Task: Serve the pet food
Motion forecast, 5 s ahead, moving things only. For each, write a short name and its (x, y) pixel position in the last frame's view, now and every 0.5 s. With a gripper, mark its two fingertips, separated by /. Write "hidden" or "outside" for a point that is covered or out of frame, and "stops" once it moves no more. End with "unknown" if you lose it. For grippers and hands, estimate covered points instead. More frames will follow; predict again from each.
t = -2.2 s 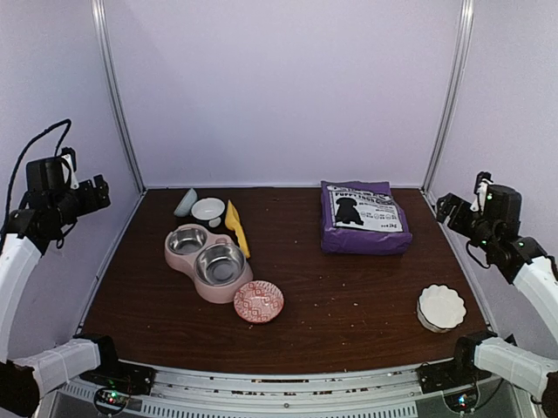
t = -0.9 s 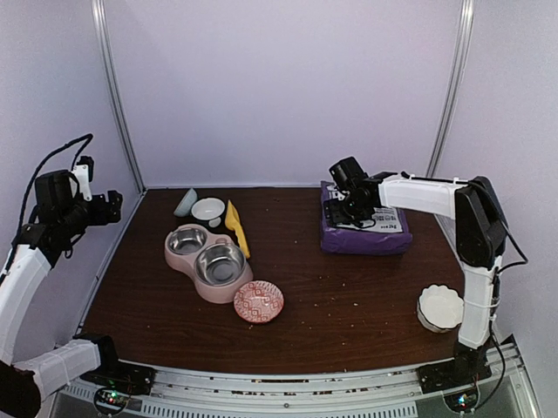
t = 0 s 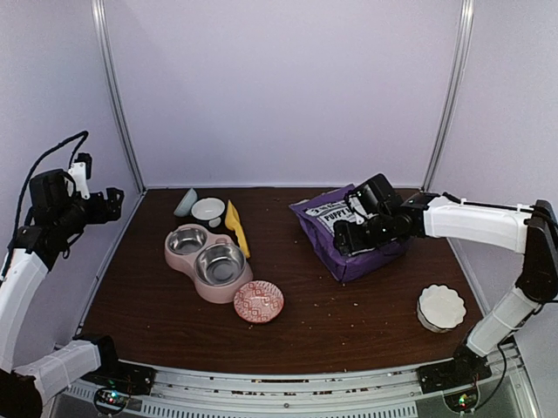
purple puppy food bag: (352, 232) (352, 232) (354, 232) (340, 255) (331, 272) (332, 274) (332, 274) (332, 274) (339, 262) (316, 258) (300, 257)
red patterned bowl: (258, 301) (258, 301) (258, 301) (258, 301) (257, 303) (256, 305) (256, 305) (256, 305) (256, 305) (244, 306) (237, 307)
robot's left gripper: (91, 197)/(122, 194) (91, 203)/(122, 199) (97, 203)/(127, 199) (101, 203)/(130, 199) (126, 197)/(153, 194) (240, 232)/(263, 230) (270, 250)/(291, 248) (275, 261)/(293, 258) (295, 243)/(296, 242) (322, 208)/(323, 208) (321, 203)/(330, 202)
robot's right gripper: (334, 244)/(364, 238) (312, 231)/(343, 220) (325, 233)/(332, 229) (331, 254)/(332, 253) (334, 298)/(345, 288) (343, 258)/(374, 251) (348, 250)/(378, 249) (347, 245)/(375, 246) (352, 247)/(382, 248) (362, 243)/(391, 248) (356, 239)/(385, 245)

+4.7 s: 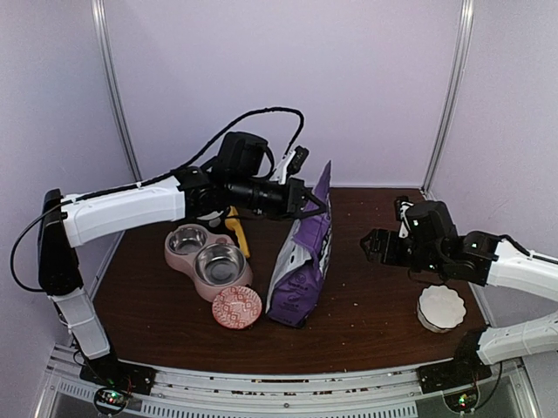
robot's left gripper: (324, 209)/(325, 209) (302, 186)/(316, 183) (280, 198)/(292, 197) (282, 202)/(290, 202) (290, 207)/(299, 207) (297, 207)/(302, 206) (303, 205)/(303, 205) (303, 206)/(303, 206) (301, 206)/(301, 206) (292, 206)/(296, 205) (291, 202)/(305, 202)
robot's right gripper: (362, 242)/(391, 247) (352, 225)/(380, 232) (341, 223)/(369, 230) (339, 224)/(368, 230) (338, 226)/(369, 231) (333, 209)/(363, 218) (316, 189)/(334, 198) (308, 195)/(319, 200) (309, 196)/(309, 196) (306, 198)/(306, 198) (304, 199)/(305, 199)

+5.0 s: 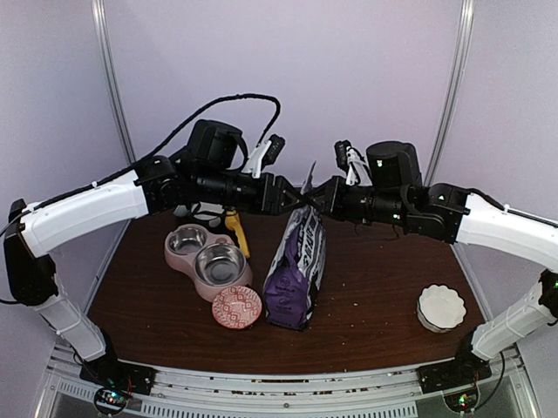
robot's left gripper: (291, 203)/(305, 203) (296, 210)/(308, 210) (305, 210)/(305, 210) (303, 209)/(303, 209) (301, 208)/(301, 208) (300, 208)/(300, 208) (299, 207)/(299, 207) (297, 206)/(297, 206) (292, 200)/(292, 200) (283, 195)/(283, 195) (275, 195)/(275, 195)
robot's right gripper: (304, 199)/(305, 199) (305, 202)/(306, 202) (306, 204)/(306, 204) (306, 205)/(306, 205) (307, 204)/(307, 204) (307, 205)/(307, 205) (307, 205)/(307, 205) (306, 205)/(306, 205) (312, 215)/(312, 215) (318, 226)/(319, 226) (333, 213)/(334, 213)

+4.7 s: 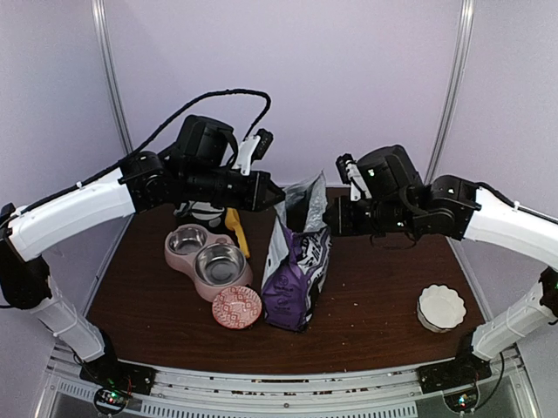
purple puppy food bag: (296, 255) (296, 255) (296, 254) (296, 254) (302, 253) (313, 252) (322, 251) stops
robot's left gripper: (281, 195)/(281, 195) (274, 194)/(276, 195) (264, 176)/(289, 179) (272, 184)/(293, 189) (283, 192)/(289, 193) (286, 192)/(287, 192) (301, 202)/(301, 202) (265, 177)/(291, 180) (204, 191)/(225, 188) (214, 210)/(231, 210) (221, 213)/(237, 215)
robot's right gripper: (325, 218)/(326, 218) (335, 212)/(336, 212) (320, 200)/(341, 202) (309, 208)/(323, 208) (317, 208)/(322, 209) (331, 207)/(331, 207) (367, 194)/(367, 194) (367, 178)/(397, 178) (372, 202)/(404, 204) (372, 205)/(404, 209) (372, 204)/(404, 210)

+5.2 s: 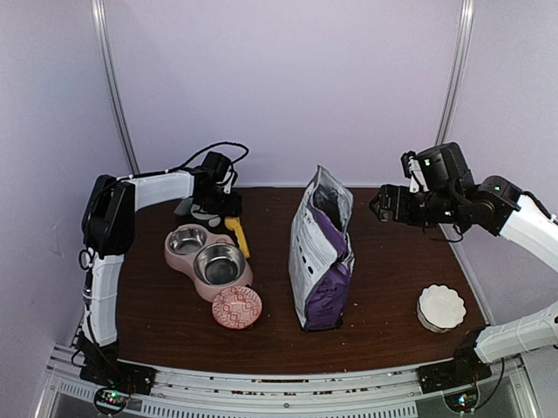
yellow scoop: (236, 226) (237, 228) (239, 227) (239, 227) (240, 226) (240, 226) (240, 226) (240, 226) (242, 226) (230, 191) (215, 175)
robot's left gripper: (224, 211)/(240, 213) (223, 217)/(234, 219) (225, 217)/(232, 218) (232, 215)/(233, 215) (233, 199)/(234, 199) (227, 212)/(237, 211) (231, 220)/(240, 218) (233, 219)/(239, 218) (237, 221)/(237, 221) (228, 191)/(229, 191) (211, 178)/(212, 178)

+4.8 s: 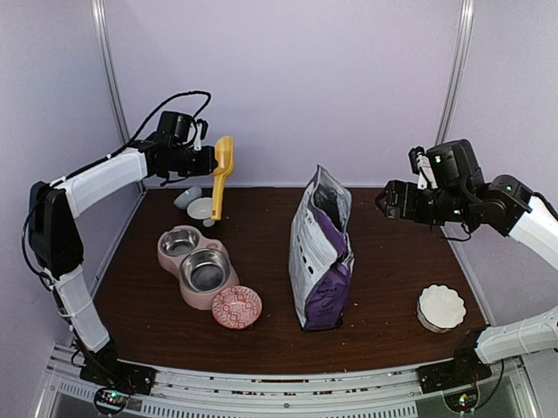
yellow scoop: (221, 172) (204, 180) (223, 210) (242, 239) (252, 253) (257, 250) (283, 212) (295, 186) (280, 195) (272, 198) (270, 197)
robot's left gripper: (215, 166)/(215, 166) (198, 171)/(198, 171) (234, 195)/(235, 196) (254, 236)/(255, 237) (257, 235)/(257, 236) (255, 229)/(259, 239) (199, 178)/(227, 195) (216, 189)/(225, 190) (228, 196)/(230, 195) (231, 192)/(229, 191) (234, 195)/(233, 194)
robot's right gripper: (377, 200)/(409, 207) (372, 192)/(402, 199) (324, 179)/(351, 183) (288, 216)/(307, 216) (287, 231)/(299, 230) (291, 234)/(292, 233) (334, 186)/(335, 186) (340, 186)/(341, 186) (328, 192)/(328, 192) (318, 194)/(318, 194) (318, 194)/(318, 194)

